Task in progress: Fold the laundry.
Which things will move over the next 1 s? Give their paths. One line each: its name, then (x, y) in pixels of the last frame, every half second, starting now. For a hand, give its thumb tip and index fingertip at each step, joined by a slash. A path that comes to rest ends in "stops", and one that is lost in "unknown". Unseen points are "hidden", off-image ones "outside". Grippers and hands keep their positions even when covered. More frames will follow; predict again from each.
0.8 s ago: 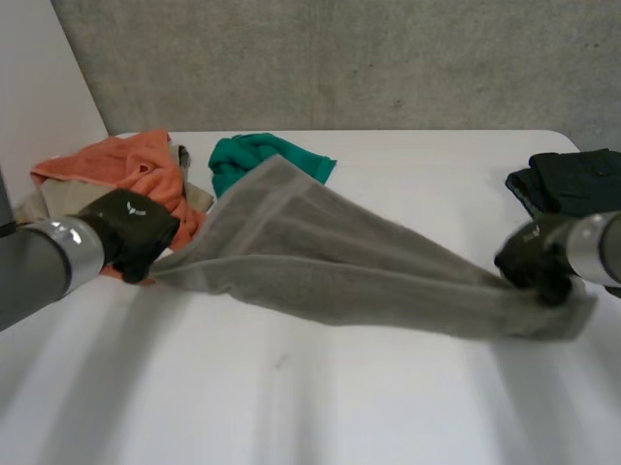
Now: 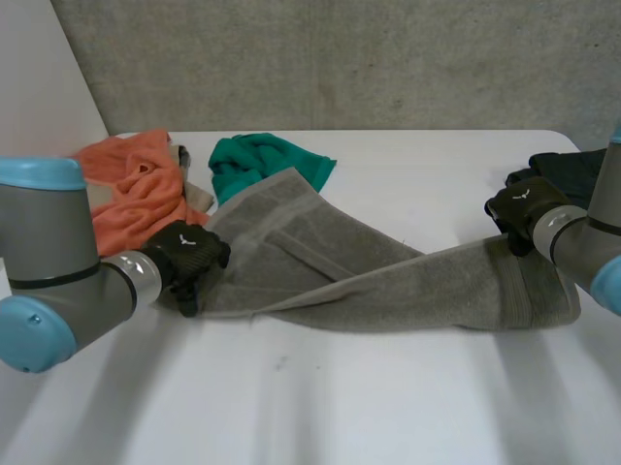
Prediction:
gray towel: (359, 267) (365, 269) (364, 131)
left black-gloved robot hand: (201, 304)/(188, 313) (211, 290)/(197, 299) outside

